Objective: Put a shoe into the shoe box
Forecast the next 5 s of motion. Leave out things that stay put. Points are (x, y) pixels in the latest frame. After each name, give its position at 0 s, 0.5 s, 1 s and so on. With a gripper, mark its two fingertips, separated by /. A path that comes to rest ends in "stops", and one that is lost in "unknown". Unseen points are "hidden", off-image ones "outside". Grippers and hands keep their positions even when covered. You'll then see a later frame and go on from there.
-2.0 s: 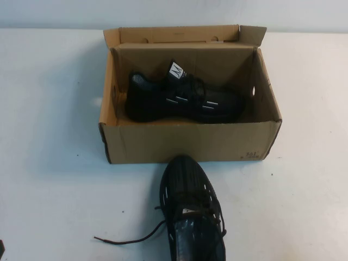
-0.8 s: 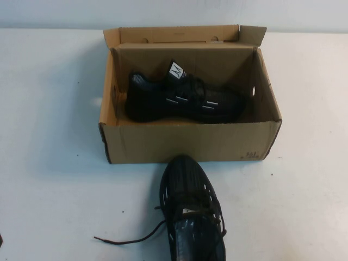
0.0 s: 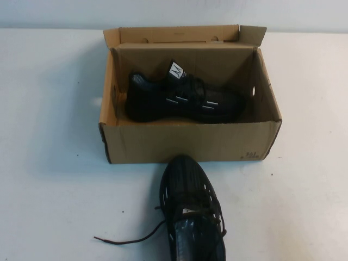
robot's left gripper: outside outside outside outside outside outside (38, 145)/(38, 145) (58, 142)/(58, 142) (65, 141)/(65, 141) (65, 145)/(65, 145) (68, 162)/(68, 162)
robot's right gripper: outside outside outside outside outside outside (225, 174)/(225, 174) (190, 220)/(190, 220) (164, 253)/(182, 247) (156, 248)/(175, 244) (170, 246)/(170, 246)

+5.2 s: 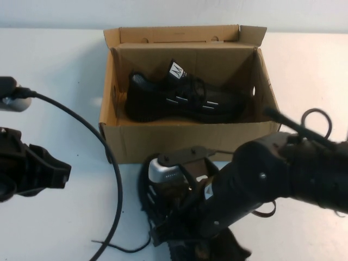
black sneaker with loose lace: (188, 219) (212, 204) (246, 139) (222, 126) (203, 116) (193, 112) (184, 111) (185, 116) (179, 107) (172, 97) (170, 94)
robot's left gripper: (69, 171)/(69, 171) (88, 167)/(88, 167) (121, 146)/(121, 146) (95, 118)/(95, 118) (90, 118)/(103, 98) (104, 110)/(114, 85) (117, 114)/(125, 95) (118, 109)/(121, 104) (117, 106)/(120, 102) (108, 92)/(111, 89) (107, 91)/(111, 88)
robot's right gripper: (172, 241)/(172, 241) (192, 218)/(192, 217) (252, 134)/(252, 134) (238, 137)/(239, 137) (230, 126)/(230, 125) (209, 124)/(209, 123) (207, 123)/(207, 123) (203, 127)/(204, 125) (213, 170)/(223, 118) (213, 125)/(244, 84) (191, 65)/(226, 75)

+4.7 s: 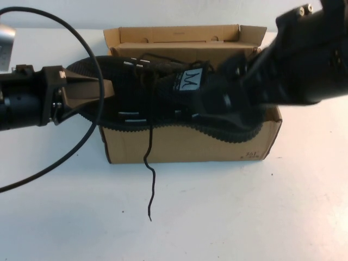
black sneaker with loose lace: (170, 96) (170, 93) (169, 90) (168, 86) (167, 83) (169, 85) (198, 61) (207, 24) (209, 2) (231, 1) (234, 15)
robot's left gripper: (107, 92)/(111, 88) (107, 90)/(111, 87) (107, 85)/(111, 82) (106, 83)/(109, 80) (107, 81)/(110, 78) (107, 87)/(120, 72) (80, 63)/(91, 44) (78, 60)/(91, 46) (87, 74)/(94, 74) (79, 77)/(79, 77) (43, 52)/(43, 52)
robot's right gripper: (200, 101)/(242, 84) (178, 72)/(212, 85) (152, 71)/(183, 89) (134, 72)/(162, 87) (145, 74)/(147, 75) (146, 74)/(148, 75) (182, 41)/(183, 42) outside outside outside outside

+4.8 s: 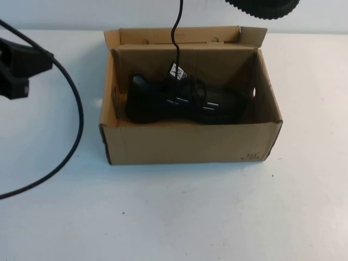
black sneaker with loose lace: (242, 1) (222, 36) (202, 70) (182, 104) (178, 108) (178, 113) (184, 116) stops
robot's left gripper: (51, 58)/(52, 58) (46, 59)/(46, 59) (47, 60)/(47, 60) (47, 60)/(47, 60) (47, 60)/(47, 60) (47, 60)/(47, 60) (48, 61)/(48, 61) (33, 63)/(33, 63) (15, 64)/(15, 65) (15, 73)/(15, 74) outside
robot's right gripper: outside (173, 7)/(174, 8) (171, 63)/(171, 63) (169, 93)/(170, 93) (168, 103)/(169, 103) (168, 110)/(169, 110) (176, 114)/(178, 115) (172, 112)/(184, 118) (179, 116)/(199, 121) (194, 103)/(216, 106) (214, 63)/(220, 64)

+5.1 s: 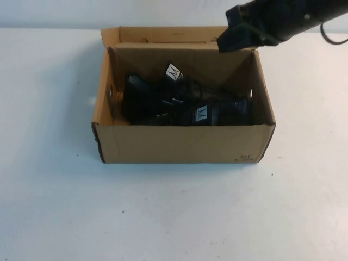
robot's left gripper: outside outside (7, 106)/(8, 106) (18, 115)/(18, 115) (20, 118)/(20, 118) (20, 118)/(20, 118) (5, 112)/(5, 112) outside outside outside outside
robot's right gripper: (221, 48)/(223, 49) outside outside outside stops

